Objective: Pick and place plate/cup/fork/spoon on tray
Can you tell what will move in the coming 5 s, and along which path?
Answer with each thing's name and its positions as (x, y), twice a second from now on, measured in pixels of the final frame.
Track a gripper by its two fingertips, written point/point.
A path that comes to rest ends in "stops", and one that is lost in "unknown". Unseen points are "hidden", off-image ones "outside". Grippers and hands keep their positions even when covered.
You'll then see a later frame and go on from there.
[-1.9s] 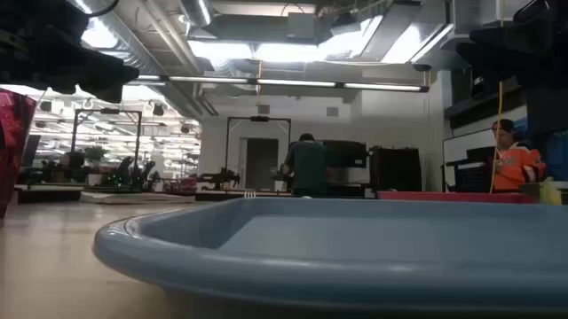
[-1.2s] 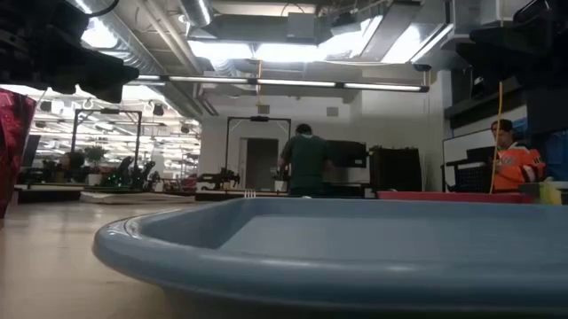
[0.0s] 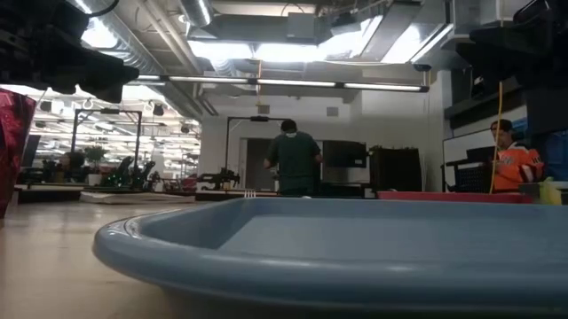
robot's right gripper: (468, 33)/(455, 42) (468, 31)/(455, 42) (466, 30)/(453, 39) (466, 31)/(453, 39) (466, 31)/(453, 39) (466, 31)/(453, 39) (466, 31)/(453, 39) (467, 28)/(454, 37) outside outside (417, 71)/(422, 75)

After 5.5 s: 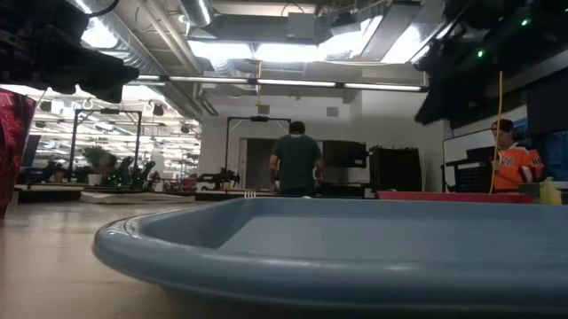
red plate: (454, 199) (454, 199) (454, 199) (455, 199) (452, 195) (434, 186) (416, 177) (411, 139) (477, 120) (538, 130) (552, 135)
robot's right gripper: (410, 118)/(416, 120) (410, 162)/(416, 164) (411, 180)/(416, 181) (416, 195)/(421, 194) (407, 195)/(412, 194) (408, 193)/(410, 193) (391, 168)/(391, 168) (395, 88)/(395, 89) (502, 60)/(501, 61) outside outside

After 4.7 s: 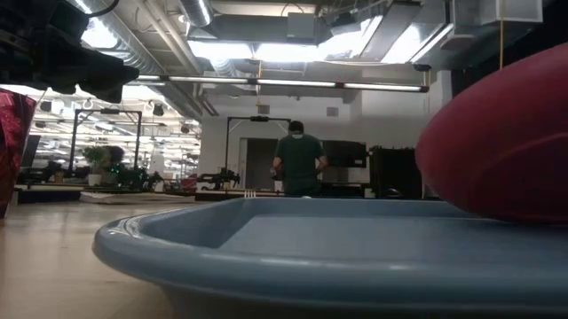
red plate: (550, 135) (553, 135) (557, 130) (560, 131) (559, 153) (552, 214) (553, 214) (555, 214) (558, 214) (563, 214) (566, 214)
robot's right gripper: outside outside outside outside outside outside/(559, 73) (436, 77)/(439, 81) (450, 163)/(459, 166) (463, 191)/(472, 194) (470, 192)/(481, 197) (393, 105)/(398, 109)

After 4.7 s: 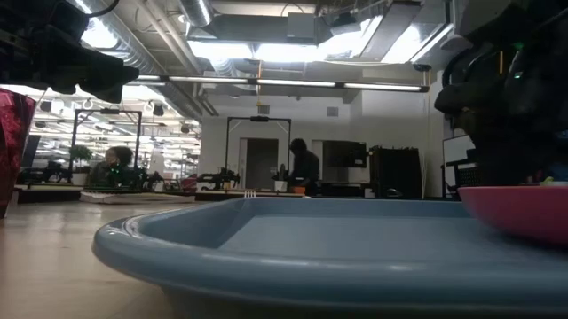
metal spoon with orange handle: (327, 203) (327, 203) (327, 203) (327, 203) (327, 203) (327, 203) (327, 203) (326, 203) (334, 196) (357, 180) (381, 164)
robot's right gripper: (453, 185)/(462, 189) (384, 66)/(383, 70) (343, 47)/(347, 53) (288, 103)/(294, 107) (298, 160)/(305, 162) (305, 177)/(312, 178) (306, 187)/(314, 188) (308, 195)/(315, 196) (312, 188)/(313, 188) (304, 124)/(304, 124) (332, 134)/(332, 134)

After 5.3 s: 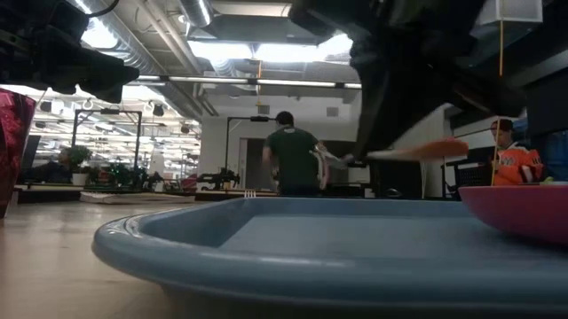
metal spoon with orange handle: (396, 154) (431, 180) (465, 205) (442, 226) (416, 233) stops
robot's right gripper: (361, 168)/(361, 168) (396, 211)/(396, 211) (406, 223)/(415, 227) (399, 223)/(409, 227) (388, 215)/(408, 223) (323, 86)/(338, 95) (303, 140)/(315, 142) (250, 142)/(259, 145) (234, 159)/(241, 162) (248, 165)/(253, 166) (244, 165)/(251, 166)

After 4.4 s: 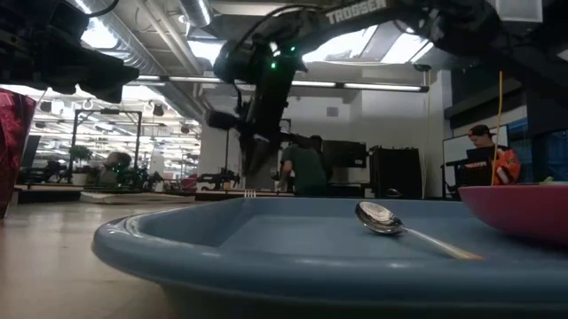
metal fork with orange handle: (264, 201) (264, 201) (264, 201) (264, 201) (263, 201) (262, 201) (262, 201) (265, 201) (267, 194) (269, 157) (272, 136)
robot's right gripper: (245, 163)/(250, 164) (245, 166)/(251, 167) (244, 173)/(255, 175) (240, 185)/(251, 188) (239, 194)/(251, 197) (248, 197)/(256, 198) (256, 199)/(264, 201) (264, 201)/(268, 201) (266, 192)/(266, 192) (266, 144)/(267, 144) (272, 132)/(273, 132)

